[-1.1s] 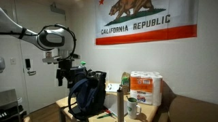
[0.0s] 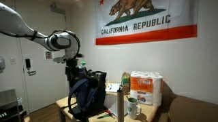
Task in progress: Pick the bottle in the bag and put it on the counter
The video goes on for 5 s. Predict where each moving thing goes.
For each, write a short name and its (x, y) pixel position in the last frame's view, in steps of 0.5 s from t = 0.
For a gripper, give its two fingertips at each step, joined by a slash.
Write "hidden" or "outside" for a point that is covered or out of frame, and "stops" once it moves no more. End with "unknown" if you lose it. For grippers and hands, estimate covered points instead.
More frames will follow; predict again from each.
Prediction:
stainless steel bottle: (94, 83) (94, 83) (94, 83) (94, 83) (95, 82) (95, 77) (94, 72) (93, 68) (98, 81) (103, 95) (104, 104)
gripper: (76, 83)/(69, 81) (87, 73)/(82, 71) (92, 70)/(89, 68) (94, 76)/(92, 73) (95, 75)/(94, 74) (93, 70)/(93, 70) (92, 62)/(92, 61) (93, 58)/(92, 58) (97, 74)/(97, 74) (102, 88)/(102, 87) (105, 93)/(105, 92)

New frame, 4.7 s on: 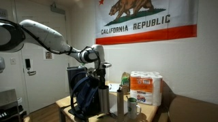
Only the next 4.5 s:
stainless steel bottle: (104, 100) (104, 106) (104, 111) (105, 113) (105, 113) (107, 113) stops
gripper: (103, 90)/(103, 90) (105, 95)/(104, 95) (102, 102)/(102, 102) (104, 103)/(104, 102) (104, 104)/(104, 104) (106, 104)/(105, 102) (107, 102)/(105, 97) (105, 86)/(103, 82) (100, 77)/(97, 74) (97, 73)/(93, 71)

